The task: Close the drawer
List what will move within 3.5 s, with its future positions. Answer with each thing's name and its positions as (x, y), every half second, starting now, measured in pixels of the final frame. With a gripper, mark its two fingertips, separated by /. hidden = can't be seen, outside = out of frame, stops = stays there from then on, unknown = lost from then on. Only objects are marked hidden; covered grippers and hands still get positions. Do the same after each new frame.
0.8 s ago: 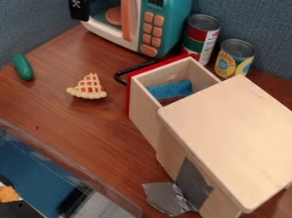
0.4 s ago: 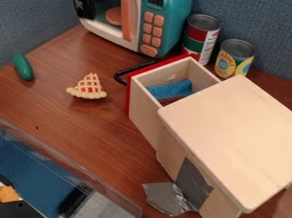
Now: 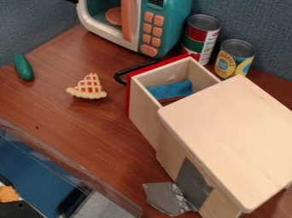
wooden drawer with red front and black handle: (174, 102) (174, 102) (174, 102) (174, 102) (179, 106) (189, 117) (200, 127) (208, 136)
black robot gripper: outside outside (88, 47)/(111, 35) (105, 62)/(126, 52) (108, 79)/(130, 72) (113, 95)/(137, 89) (117, 110)/(145, 106) (120, 122)/(151, 120)

